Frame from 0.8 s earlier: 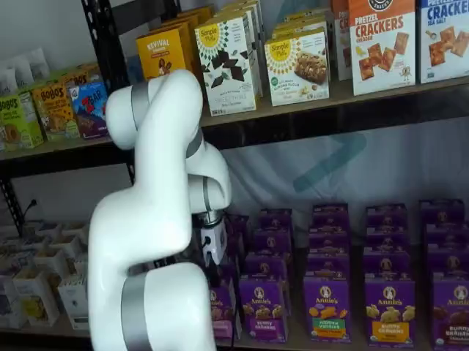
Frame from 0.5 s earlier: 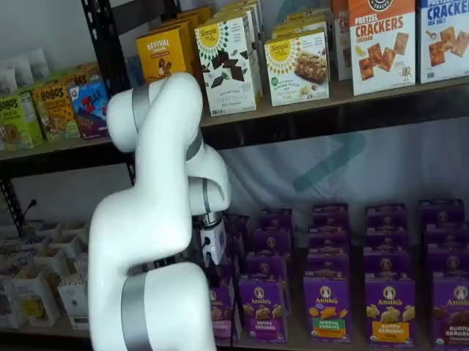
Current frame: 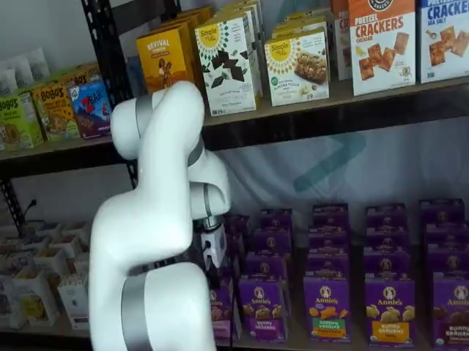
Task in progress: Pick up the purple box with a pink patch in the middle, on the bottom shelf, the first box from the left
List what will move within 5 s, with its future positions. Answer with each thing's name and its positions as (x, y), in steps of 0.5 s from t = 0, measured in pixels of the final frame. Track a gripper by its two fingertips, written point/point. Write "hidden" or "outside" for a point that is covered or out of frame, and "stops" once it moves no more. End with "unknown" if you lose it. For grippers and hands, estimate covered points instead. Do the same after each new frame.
gripper: (216, 285)/(224, 265) (218, 290)/(226, 269) (219, 295)/(226, 274) (218, 300)/(225, 279) (218, 302)/(225, 282) (219, 301)/(224, 285) (218, 302)/(223, 286) (219, 301)/(223, 289) (220, 301)/(223, 290) (221, 299)/(223, 292) (219, 296)/(222, 289)

